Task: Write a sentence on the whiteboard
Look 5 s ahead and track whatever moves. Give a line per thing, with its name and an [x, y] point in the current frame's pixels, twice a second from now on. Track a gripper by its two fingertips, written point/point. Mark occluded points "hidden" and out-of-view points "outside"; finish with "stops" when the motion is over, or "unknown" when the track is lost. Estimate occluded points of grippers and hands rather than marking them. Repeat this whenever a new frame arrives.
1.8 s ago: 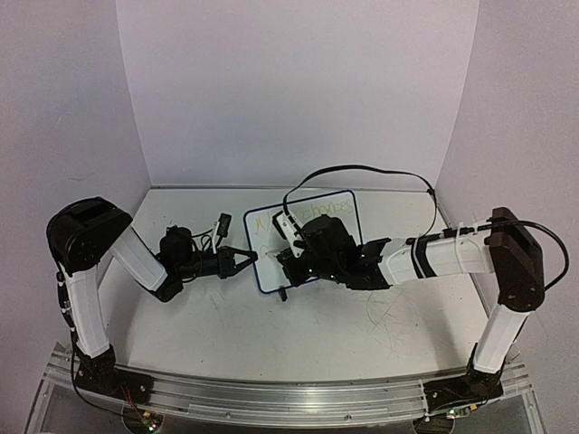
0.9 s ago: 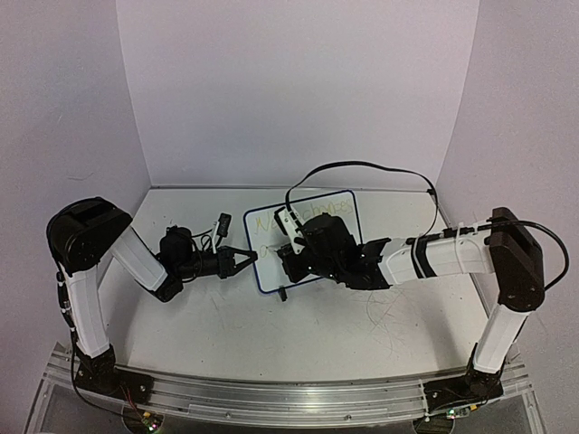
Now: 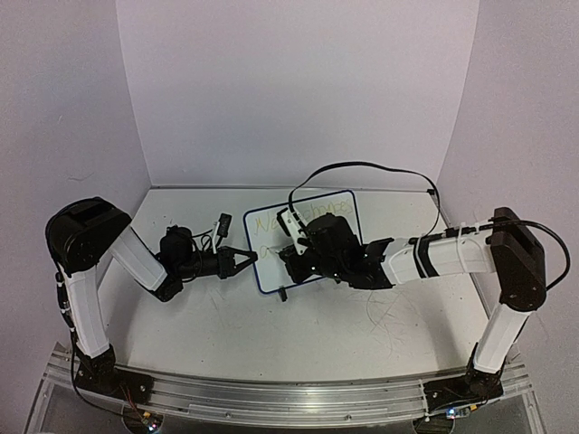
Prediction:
white marker pen: [283, 254] [289, 250] [292, 245] [288, 241] [287, 243] [287, 245] [288, 247] [287, 249] [286, 252] [285, 253] [286, 257]
right gripper: [279, 255]/[280, 251] [284, 250]/[285, 246] [287, 245]/[289, 241] [283, 241]/[285, 237] [283, 243]/[285, 239] [282, 245]/[284, 241] [283, 247]/[285, 244] [283, 250]/[285, 246] [281, 252]/[283, 248] [280, 253]/[282, 249] [281, 257]/[283, 254]

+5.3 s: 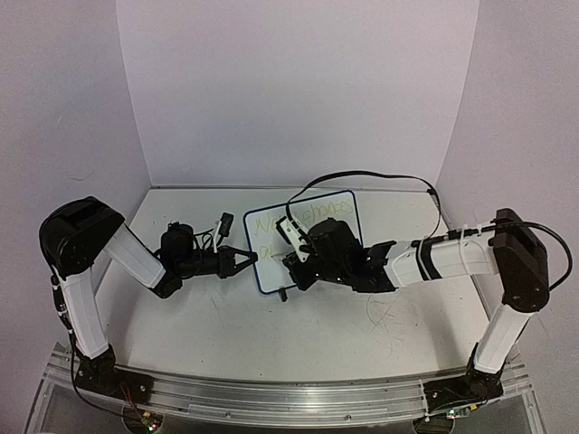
white marker pen: [287, 260] [288, 260] [288, 250] [292, 251] [294, 256] [294, 257] [295, 253] [297, 243] [307, 247] [306, 250] [306, 253]
right gripper: [282, 261]/[284, 258] [283, 260]/[285, 256] [284, 250]/[286, 246] [287, 251]/[289, 247] [289, 257]/[291, 253] [290, 258]/[292, 254] [290, 253]/[292, 250] [292, 243]/[295, 239] [301, 247]/[304, 244] [300, 250]/[303, 246] [301, 253]/[303, 249]

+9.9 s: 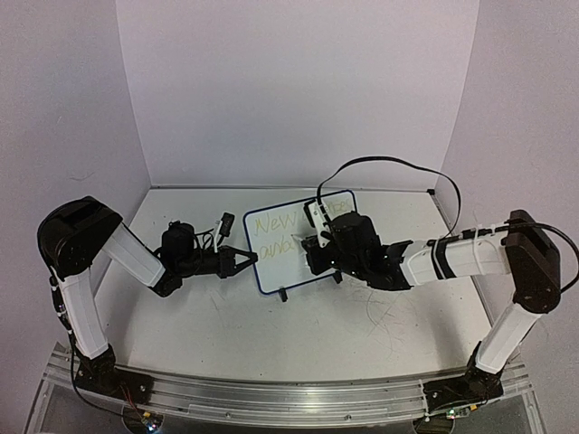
white marker pen: [306, 243] [309, 245] [310, 245] [310, 249] [310, 253] [312, 252] [314, 242] [312, 237] [312, 238] [313, 249] [320, 248]
right gripper: [300, 243]/[303, 240] [305, 245]/[307, 241] [306, 245]/[308, 242] [304, 249]/[307, 246] [304, 253]/[307, 249] [306, 252]/[309, 249] [309, 242]/[312, 238] [308, 237]/[311, 233] [308, 238]/[310, 235] [308, 249]/[311, 245] [315, 248]/[317, 244]

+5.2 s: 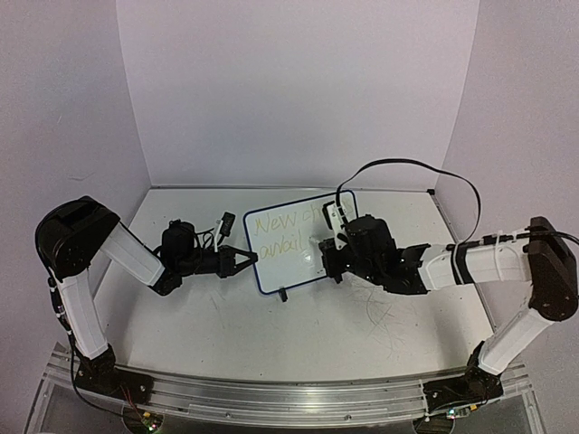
white marker pen: [323, 245] [311, 243] [314, 241] [318, 242] [320, 249] [326, 248] [340, 233] [351, 223] [359, 231] [366, 239] [368, 241]
left gripper: [257, 255]/[257, 259] [257, 255]/[257, 259] [257, 255]/[257, 259] [257, 255]/[257, 259] [257, 255]/[257, 259] [255, 254]/[255, 259] [250, 252]/[250, 257] [240, 252]/[241, 256] [227, 259]/[231, 260] [215, 267]/[222, 264] [208, 270]/[215, 267]
right gripper: [318, 245]/[321, 241] [307, 243]/[309, 240] [310, 241]/[312, 237] [313, 242]/[315, 238] [315, 249]/[318, 246] [321, 248]/[324, 244] [335, 232]/[338, 229] [347, 224]/[349, 219] [354, 232]/[356, 228] [361, 240]/[364, 236] [363, 242]/[365, 239]

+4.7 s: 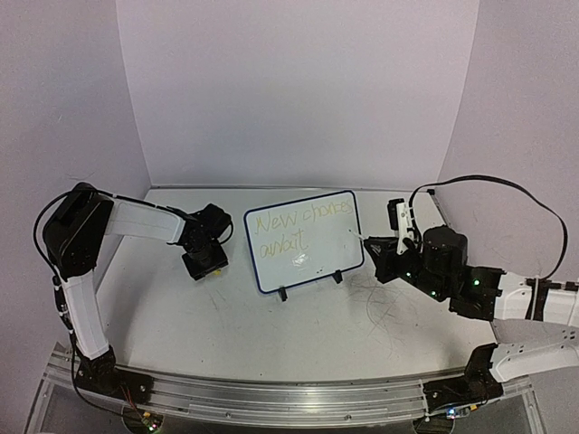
white marker pen: [368, 241] [368, 241] [362, 226] [269, 239] [228, 226] [220, 223] [216, 222] stops
yellow marker cap: [216, 269] [211, 273] [198, 266] [179, 197] [194, 199] [194, 206] stops
left gripper: [212, 269]/[219, 265] [207, 271]/[213, 268] [194, 263]/[199, 260] [175, 184]/[177, 189] [190, 187]/[192, 193] [188, 197]/[190, 201] stops
right gripper: [363, 242]/[365, 239] [363, 242]/[365, 239] [356, 227]/[359, 222] [264, 240]/[266, 236] [223, 227]/[226, 223] [215, 224]/[218, 220] [212, 224]/[215, 219] stops

